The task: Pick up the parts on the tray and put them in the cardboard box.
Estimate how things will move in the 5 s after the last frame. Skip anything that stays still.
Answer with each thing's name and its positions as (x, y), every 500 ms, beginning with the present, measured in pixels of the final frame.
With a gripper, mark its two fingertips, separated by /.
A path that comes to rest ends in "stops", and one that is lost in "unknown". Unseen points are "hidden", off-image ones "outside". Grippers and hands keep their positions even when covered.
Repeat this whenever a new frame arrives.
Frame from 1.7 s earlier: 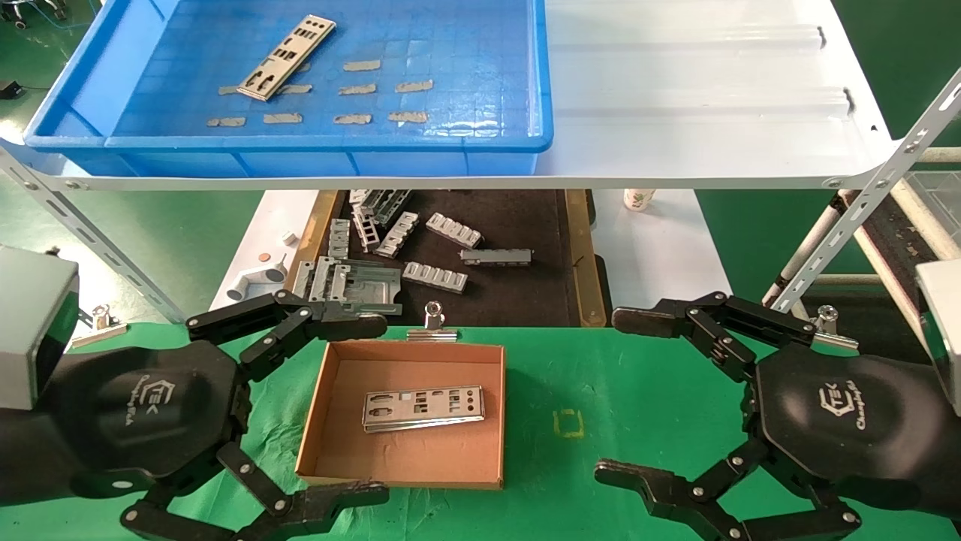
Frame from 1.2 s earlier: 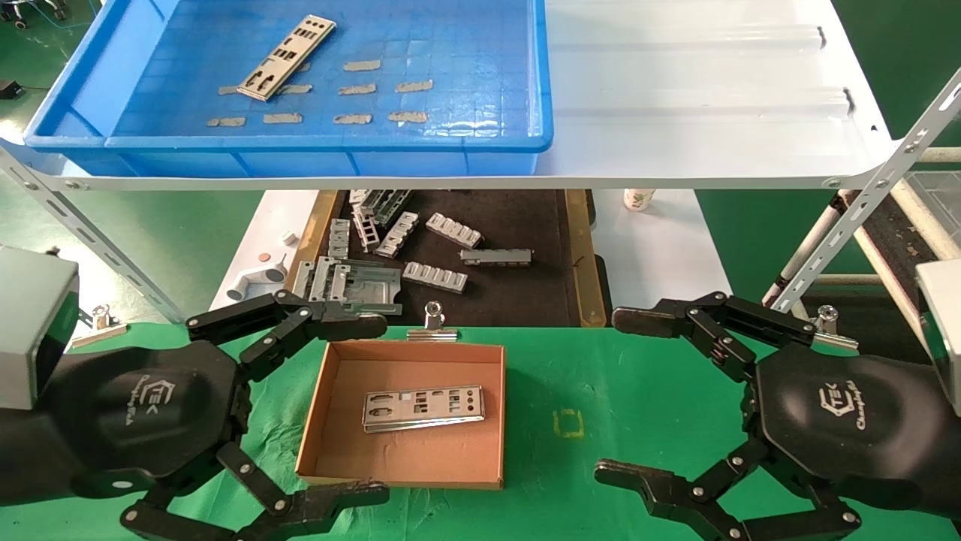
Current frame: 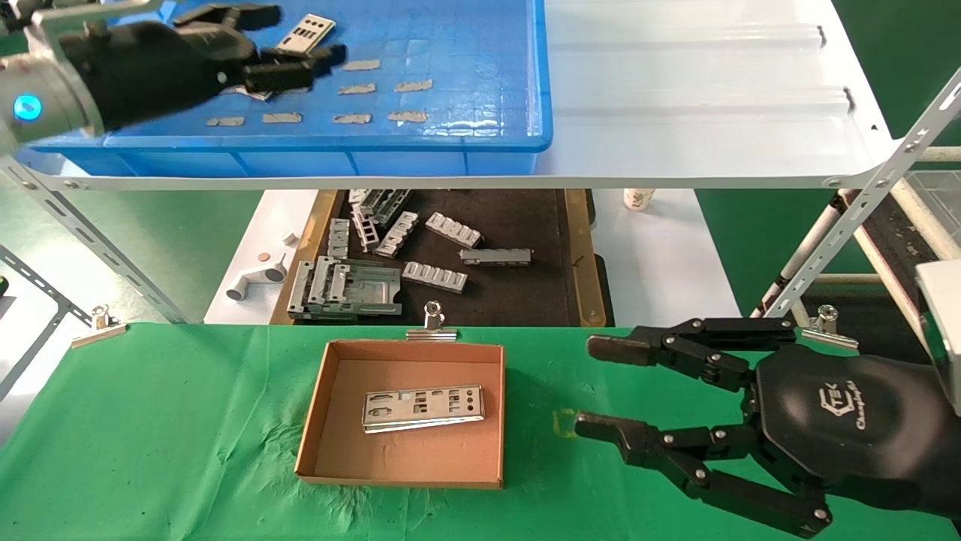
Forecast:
silver metal I/O shield plate: (287, 57) (287, 57) (287, 57) (287, 57) (297, 59) (301, 60) stops
metal I/O shield plate with dark cutouts: (288, 60) (288, 60) (288, 60) (289, 60) (297, 62) (301, 62) stops
left gripper: (281, 15)/(345, 54) (267, 30)/(325, 48) (266, 41)/(318, 48) (274, 50)/(319, 53) (282, 50)/(306, 54) (287, 49)/(308, 55) (292, 48)/(310, 56) (289, 47)/(315, 61) (276, 46)/(325, 71) (271, 50)/(331, 78) (278, 56)/(327, 78)
right gripper: (587, 347)/(575, 425) (583, 365)/(577, 400) (581, 374)/(578, 389) stops

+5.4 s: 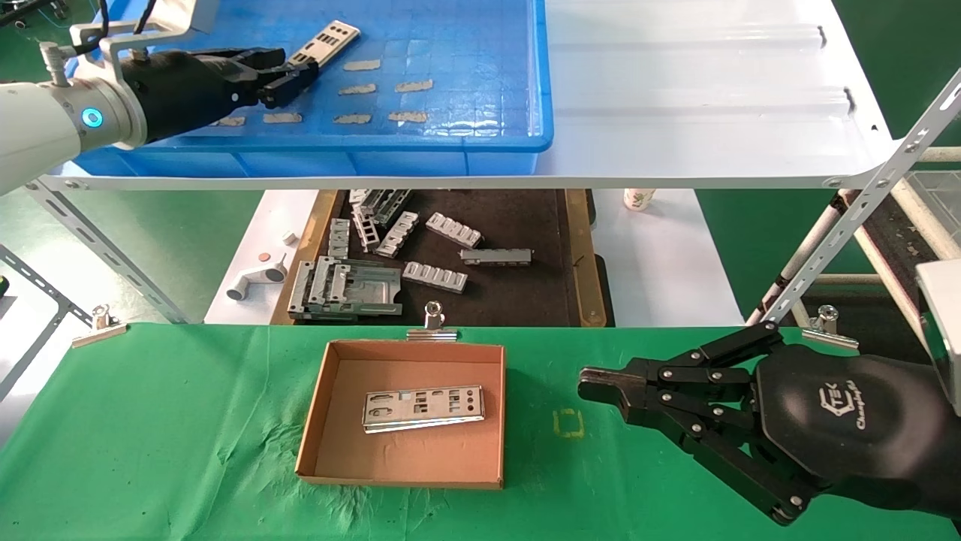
silver metal I/O shield plate: (309, 60) (303, 36) hidden (357, 56) (377, 125) (390, 244) (403, 362) (410, 404) (420, 397) stops
left gripper: (290, 57)/(318, 69) (284, 35)/(311, 47) (303, 0)/(326, 6) (333, 39)/(351, 83) (357, 101)/(368, 152) (376, 219)/(379, 268) (396, 337)/(390, 384) (405, 382)/(401, 422) (416, 376)/(413, 415) (419, 377)/(419, 415) (411, 379)/(413, 421)

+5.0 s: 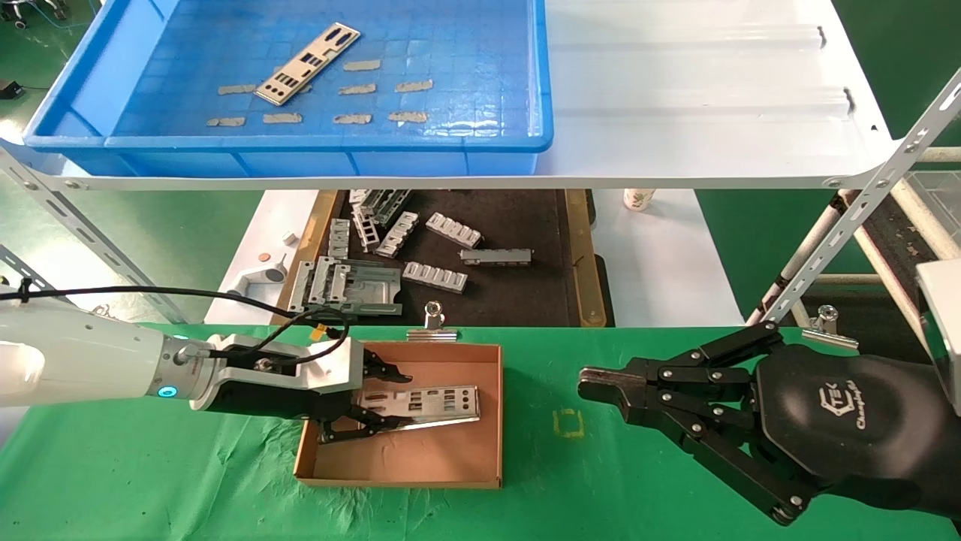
left gripper: (411, 379)/(413, 421) (410, 347)/(413, 416) (411, 335)/(416, 425) (408, 319)/(417, 420) (404, 304)/(418, 414) (396, 310)/(407, 449) (386, 331)/(386, 511) (386, 328)/(387, 503) (386, 326)/(387, 496) stops
right gripper: (580, 376)/(578, 389) (580, 376)/(578, 389) (580, 371)/(577, 394) (591, 351)/(582, 423) (603, 330)/(588, 453) (610, 320)/(592, 467) stops

